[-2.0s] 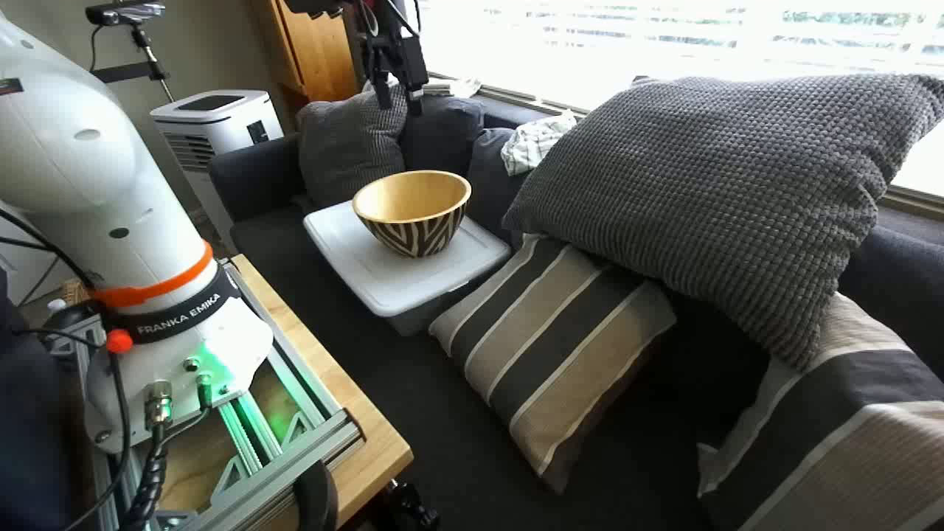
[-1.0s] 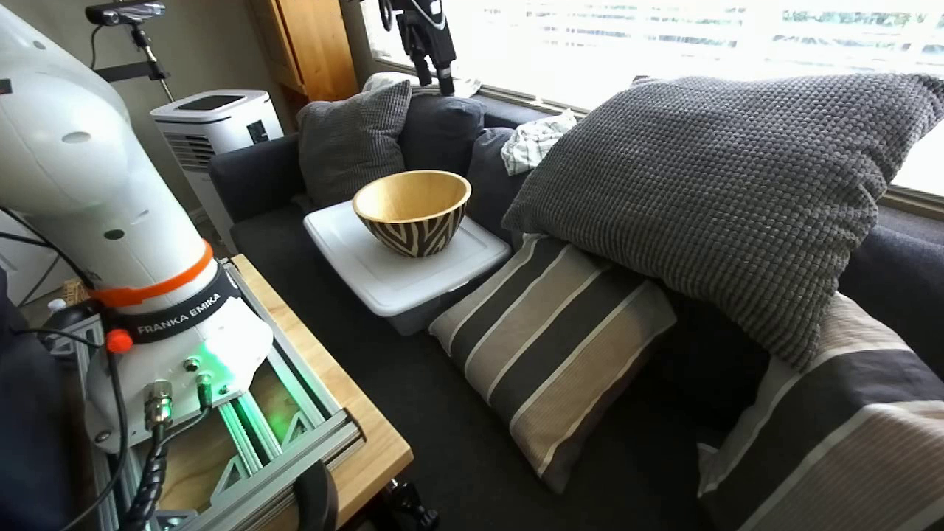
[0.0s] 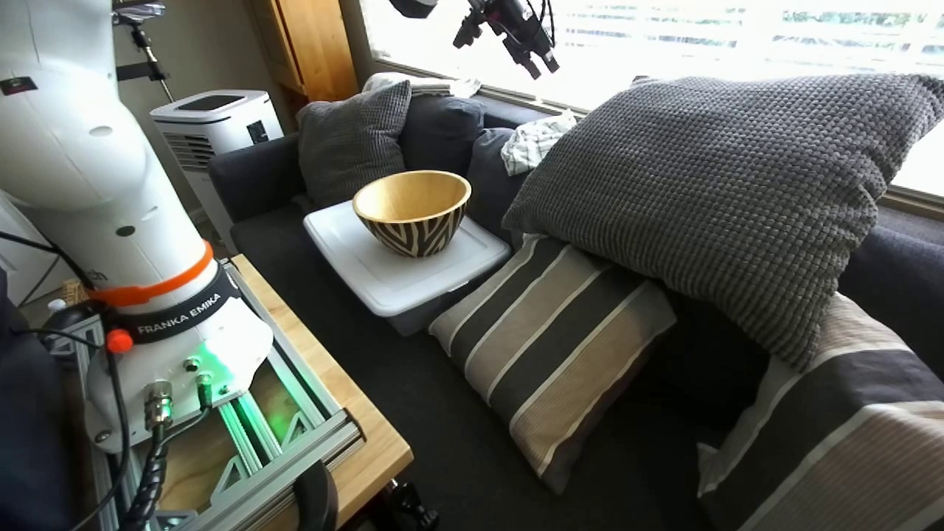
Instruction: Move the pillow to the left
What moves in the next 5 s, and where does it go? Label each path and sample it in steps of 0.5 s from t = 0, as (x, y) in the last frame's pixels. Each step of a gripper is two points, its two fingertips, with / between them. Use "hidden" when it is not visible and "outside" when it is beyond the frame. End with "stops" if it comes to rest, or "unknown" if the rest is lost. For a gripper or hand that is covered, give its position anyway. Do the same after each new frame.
large gray textured pillow: (726, 189) (726, 189) (726, 189) (726, 189) (726, 188) (715, 180) (689, 163) (649, 141) (593, 107) (558, 104) (523, 101)
gripper: (557, 70)/(540, 77) (569, 102)/(553, 109) (581, 123)/(566, 129) (584, 143)/(575, 149) (585, 149)/(582, 153) (574, 127)/(574, 127) (558, 87)/(558, 87) (543, 35)/(543, 35) outside outside outside

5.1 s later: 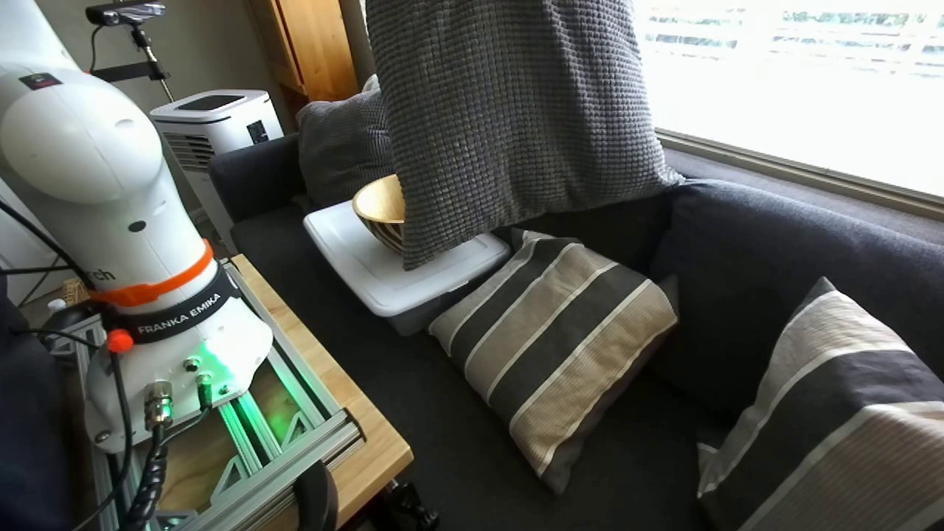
large gray textured pillow: (513, 100) (513, 98) (489, 79) (409, 65) (407, 32) (417, 12) (403, 18) (425, 32) (448, 48) (456, 55) (461, 54)

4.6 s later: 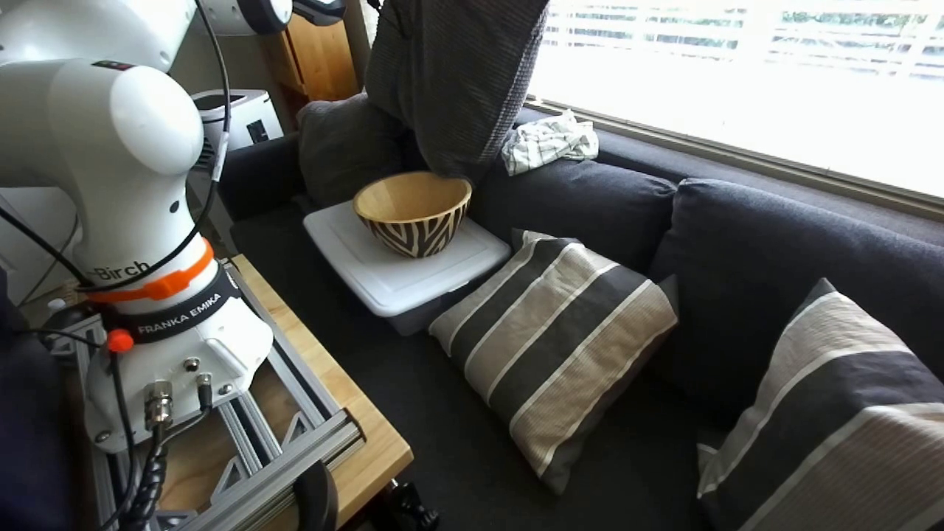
large gray textured pillow: (457, 56) (461, 54) (466, 52) (466, 55) (465, 59) (464, 64) (460, 74) (456, 84) (452, 93) (449, 102) (447, 106)
gripper: outside outside outside outside outside outside outside (418, 0)/(417, 0) (418, 10)/(414, 9) outside outside

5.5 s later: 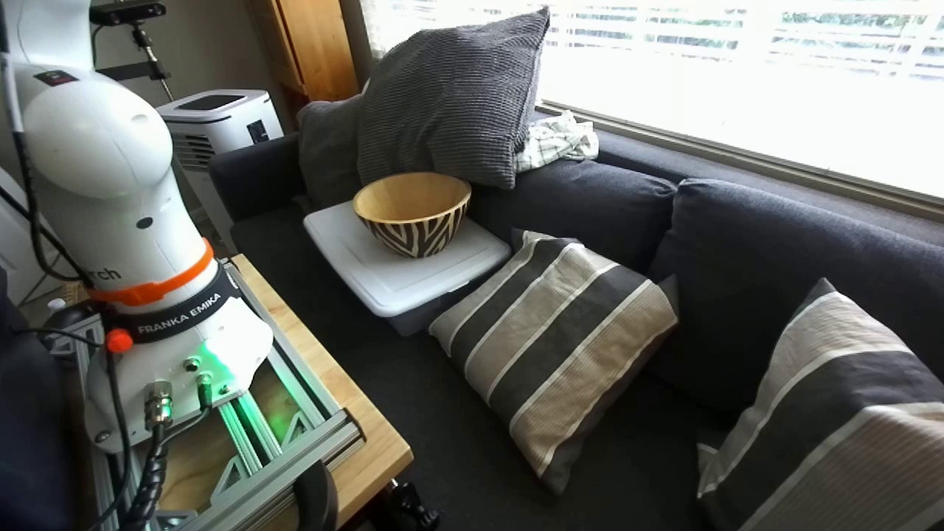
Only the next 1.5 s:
gripper: outside (417, 39)/(452, 57) (403, 58)/(447, 74) (403, 57)/(448, 73)

